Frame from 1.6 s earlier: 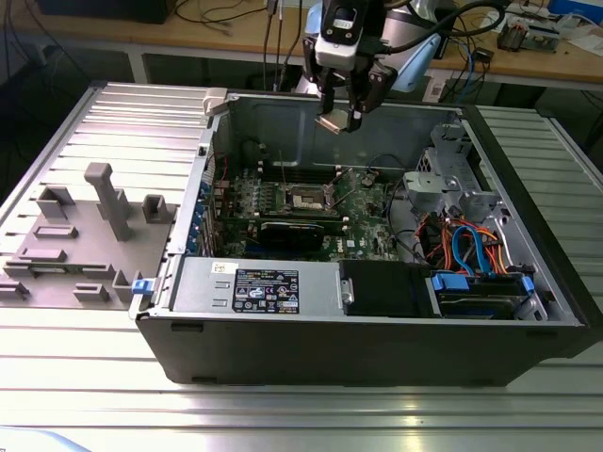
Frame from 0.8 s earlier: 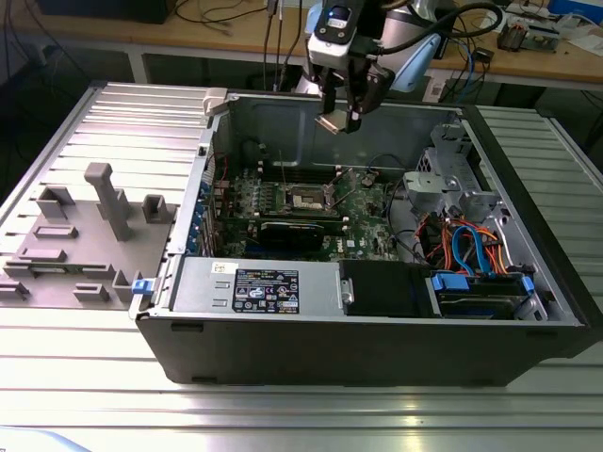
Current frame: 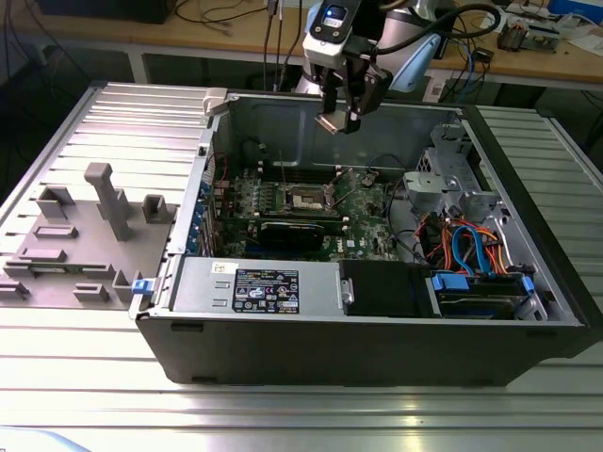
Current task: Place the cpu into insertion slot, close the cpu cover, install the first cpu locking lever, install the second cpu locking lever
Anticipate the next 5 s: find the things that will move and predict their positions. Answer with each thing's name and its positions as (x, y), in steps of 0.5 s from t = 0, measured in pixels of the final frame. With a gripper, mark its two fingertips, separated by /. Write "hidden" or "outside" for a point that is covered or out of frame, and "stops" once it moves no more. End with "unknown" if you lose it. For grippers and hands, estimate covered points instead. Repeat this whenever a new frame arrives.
silver square CPU chip: (335, 121) (335, 123) (334, 124) (334, 126) (333, 128) (333, 131) (333, 134) (333, 137) (332, 139) stops
gripper: (348, 131)/(329, 116) (348, 131)/(329, 116) (347, 131)/(329, 116) (347, 134)/(328, 119) (345, 138)/(328, 123) (344, 141)/(329, 125) (343, 145)/(329, 128) (342, 147)/(330, 130) stops

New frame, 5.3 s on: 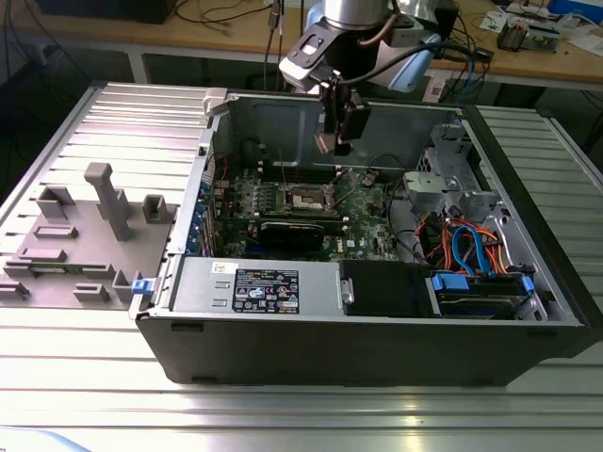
silver square CPU chip: (332, 143) (332, 143) (332, 144) (332, 144) (328, 147) (325, 150) (323, 153) (321, 155) (319, 157) stops
gripper: (339, 153)/(330, 136) (338, 155)/(331, 137) (338, 155)/(331, 137) (338, 155)/(331, 137) (337, 156)/(331, 138) (329, 161)/(323, 143) (326, 164)/(321, 146) (324, 166)/(321, 149) (322, 169)/(320, 152) stops

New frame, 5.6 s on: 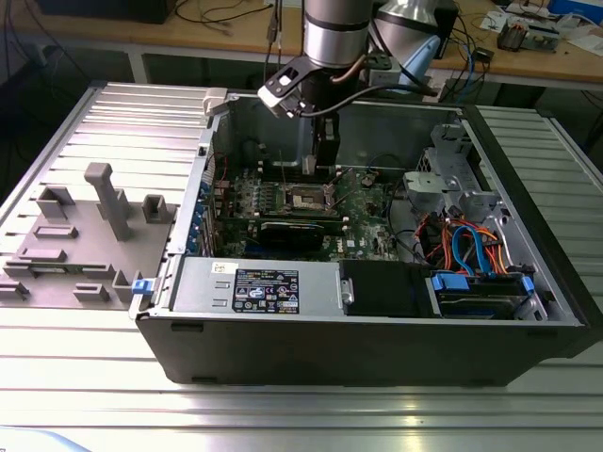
silver square CPU chip: (318, 165) (317, 169) (316, 173) (314, 177) (312, 180) (310, 184) (309, 188) (308, 191) (307, 195) stops
gripper: (320, 176)/(318, 159) (321, 179)/(319, 162) (318, 186)/(317, 168) (316, 190)/(314, 172) (311, 193)/(310, 176) (310, 197)/(309, 179) (310, 200)/(308, 182) (309, 203)/(308, 186) stops

